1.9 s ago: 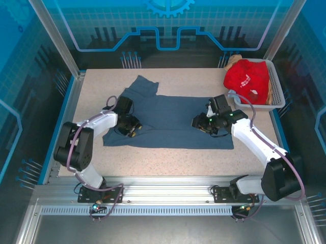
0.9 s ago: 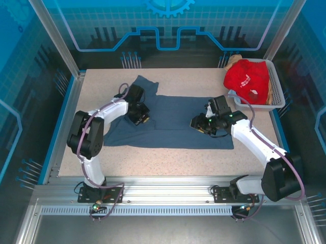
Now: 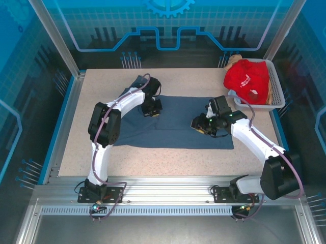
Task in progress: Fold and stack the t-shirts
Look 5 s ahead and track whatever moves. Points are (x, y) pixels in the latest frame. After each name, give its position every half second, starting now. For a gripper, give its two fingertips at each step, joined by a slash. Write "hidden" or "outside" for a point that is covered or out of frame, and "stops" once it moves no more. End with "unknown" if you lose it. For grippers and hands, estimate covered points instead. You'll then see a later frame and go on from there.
dark blue t-shirt: (166, 120) (166, 120) (164, 123) (160, 127) (158, 129) stops
robot's left gripper: (157, 115)/(157, 115) (129, 127)/(133, 124) (114, 136)/(116, 135) (110, 146)/(112, 145) (103, 154)/(104, 153) (109, 102)/(115, 96) (122, 87)/(129, 82) (127, 86)/(132, 80) (130, 87)/(134, 82) (132, 92)/(133, 92) (130, 91)/(131, 91)
robot's right gripper: (192, 126)/(197, 129) (205, 140)/(211, 144) (208, 139)/(213, 142) (209, 145)/(213, 147) (205, 149)/(210, 150) (204, 113)/(213, 116) (209, 103)/(217, 106) (209, 101)/(217, 104) stops

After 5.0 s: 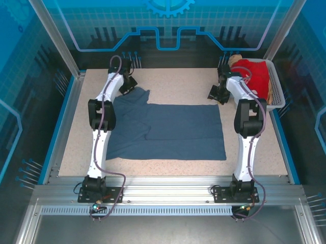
dark blue t-shirt: (158, 130) (158, 130) (158, 131) (159, 133) (159, 136) (159, 138) (159, 140) (159, 140) stops
robot's left gripper: (130, 91)/(131, 91) (131, 83)/(131, 83) (130, 85)/(130, 85) (123, 93)/(123, 93) (113, 110)/(113, 110) (106, 122)/(106, 122) (103, 133)/(103, 133) (102, 139)/(102, 139) (103, 147)/(103, 147) (104, 154)/(104, 154) (105, 155)/(105, 155)
robot's right gripper: (211, 100)/(217, 103) (214, 104)/(219, 105) (216, 104)/(216, 104) (219, 103)/(219, 103) (221, 113)/(221, 113) (223, 121)/(223, 121) (223, 131)/(223, 131) (224, 134)/(225, 134) (225, 135)/(225, 135) (226, 135)/(226, 136) (224, 134)/(230, 136)

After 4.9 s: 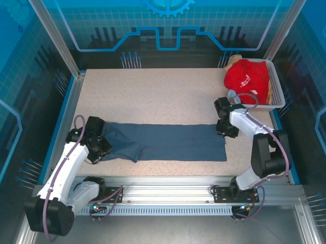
dark blue t-shirt: (159, 142) (158, 143) (158, 143) (160, 142) (162, 138) (163, 137) (163, 137) (163, 137) (164, 137) (164, 137) (163, 131)
robot's left gripper: (105, 155)/(105, 155) (101, 149)/(108, 143) (100, 128)/(103, 124) (99, 125)/(101, 123) (96, 118)/(101, 113) (106, 141)/(112, 135) (110, 136)/(110, 135) (109, 137)/(109, 137) (108, 144)/(108, 144) (113, 127)/(115, 125) (120, 128)/(122, 126)
robot's right gripper: (224, 134)/(231, 135) (216, 133)/(222, 135) (202, 128)/(206, 130) (203, 127)/(207, 129) (203, 117)/(207, 119) (190, 119)/(196, 121) (189, 119)/(195, 122) (189, 119)/(195, 122) (189, 119)/(195, 122) (187, 123)/(193, 125) (185, 121)/(190, 123)

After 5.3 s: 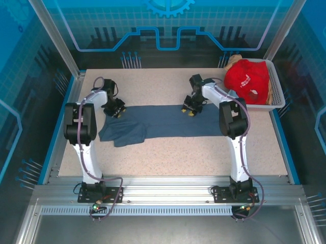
robot's left gripper: (120, 115)/(123, 112) (112, 136)/(118, 130) (114, 148)/(119, 144) (118, 144)/(118, 144) (118, 145)/(118, 145) (123, 151)/(124, 150) (109, 135)/(112, 130) (110, 134)/(113, 130) (113, 131)/(116, 129) (110, 129)/(114, 126) (112, 125)/(113, 124)
robot's right gripper: (184, 112)/(188, 115) (183, 110)/(189, 112) (179, 122)/(185, 125) (177, 124)/(183, 126) (177, 122)/(183, 125) (178, 123)/(184, 125) (176, 120)/(182, 122) (174, 115)/(179, 117) (174, 116)/(179, 118) stops

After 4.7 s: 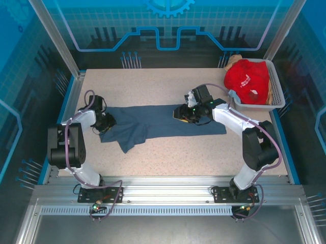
robot's left gripper: (111, 127)/(113, 125) (111, 125)/(114, 122) (114, 129)/(116, 128) (114, 126)/(114, 126) (112, 113)/(112, 113) (113, 111)/(113, 111) (110, 121)/(116, 116) (112, 126)/(117, 123) (112, 130)/(117, 127) (115, 127)/(117, 126) (116, 127)/(116, 127)

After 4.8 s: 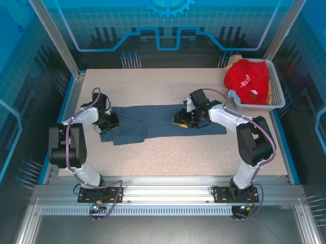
robot's left gripper: (116, 127)/(116, 127) (115, 121)/(115, 121) (115, 118)/(115, 118) (115, 112)/(116, 112) (106, 121)/(114, 118) (109, 138)/(110, 137) (104, 139)/(105, 137) (113, 118)/(114, 116) (120, 112)/(122, 110) (112, 114)/(117, 110) (117, 124)/(120, 121)
robot's right gripper: (174, 123)/(180, 125) (174, 123)/(180, 125) (174, 123)/(180, 125) (174, 123)/(180, 125) (175, 123)/(181, 125) (186, 130)/(191, 133) (188, 130)/(193, 132) (183, 129)/(188, 130) (184, 130)/(189, 132) (183, 129)/(188, 131) (180, 126)/(185, 128)

